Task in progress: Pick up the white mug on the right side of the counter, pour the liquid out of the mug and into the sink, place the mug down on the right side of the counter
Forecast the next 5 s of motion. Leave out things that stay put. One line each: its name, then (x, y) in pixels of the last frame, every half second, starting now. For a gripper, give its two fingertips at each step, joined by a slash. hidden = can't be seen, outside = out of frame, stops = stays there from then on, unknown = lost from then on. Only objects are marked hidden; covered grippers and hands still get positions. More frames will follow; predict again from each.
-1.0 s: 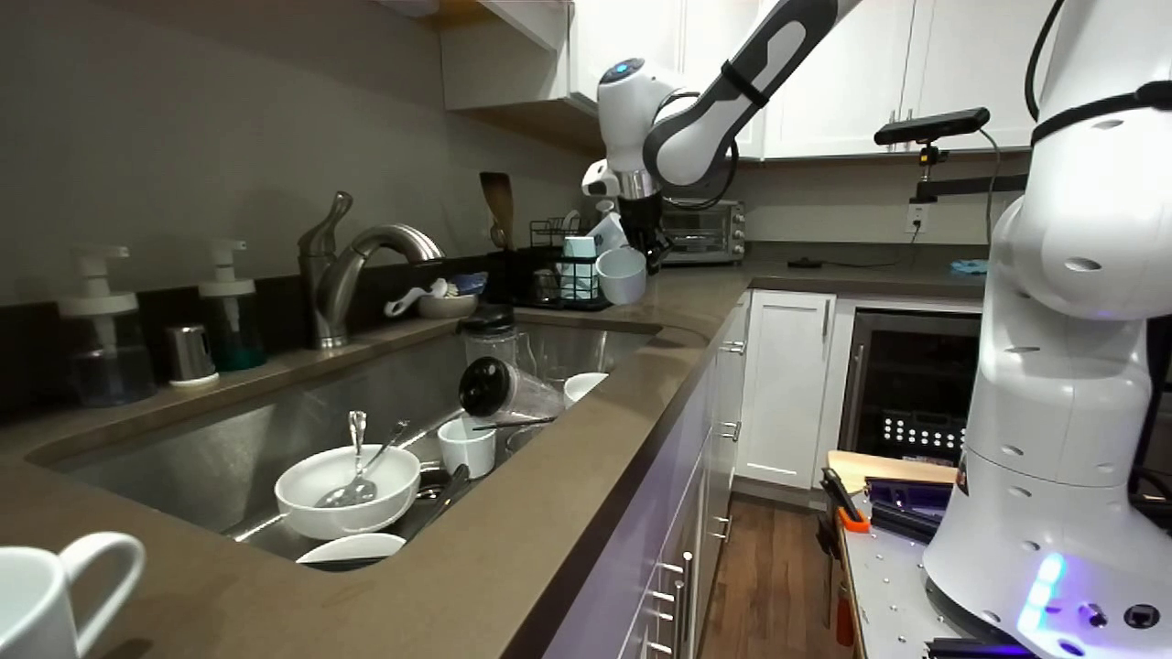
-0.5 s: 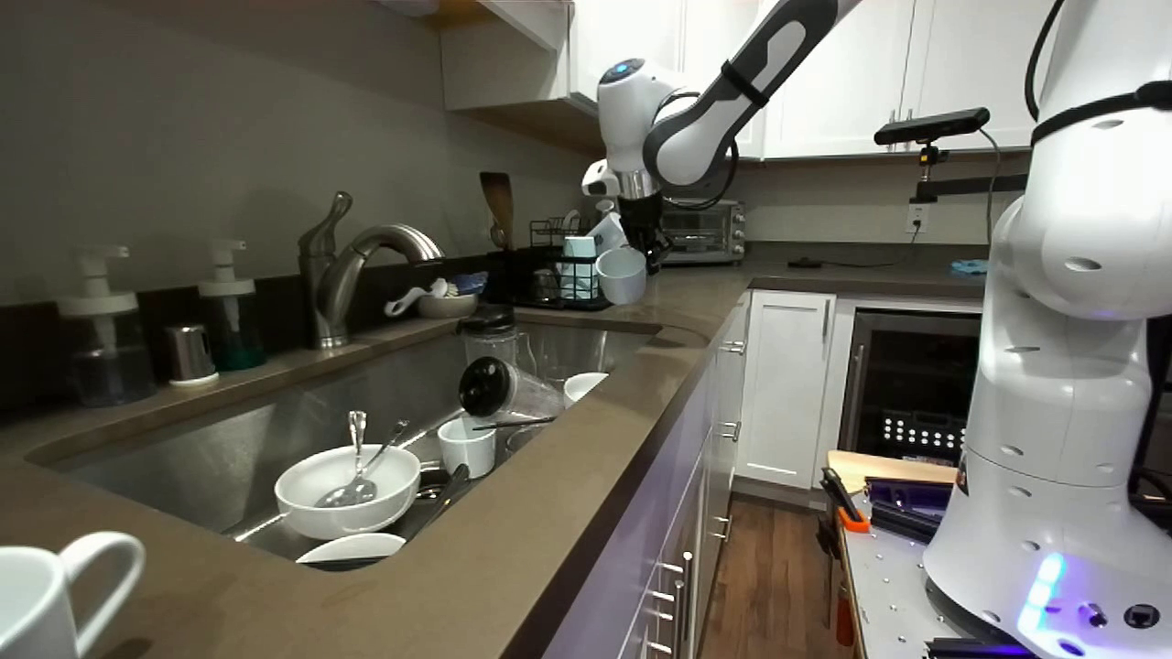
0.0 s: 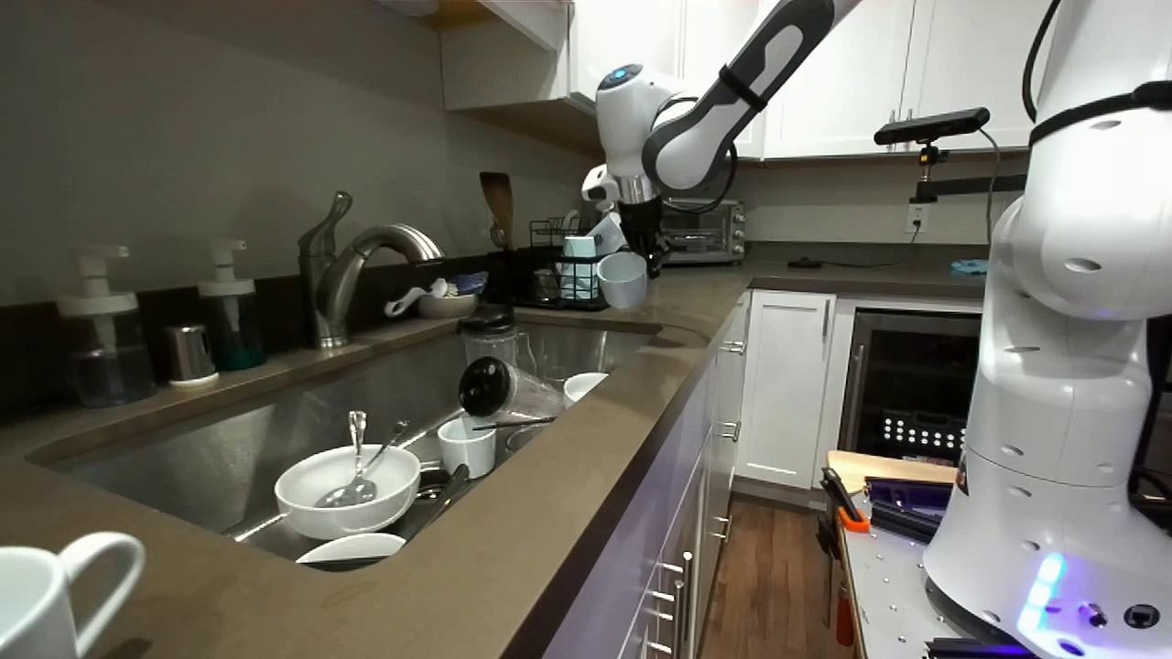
white mug: (623, 280) (625, 284) (628, 287) (632, 289) (636, 291) (640, 293) (643, 295) (644, 294) (647, 293) stops
gripper: (649, 273)/(653, 276) (649, 274)/(653, 278) (656, 283)/(660, 287) (664, 286)/(666, 290) (667, 294)/(668, 297) (672, 297)/(673, 300) (674, 301)/(675, 303) (672, 301)/(671, 303) (679, 299)/(678, 301) (686, 295)/(685, 297) (688, 287)/(687, 293)

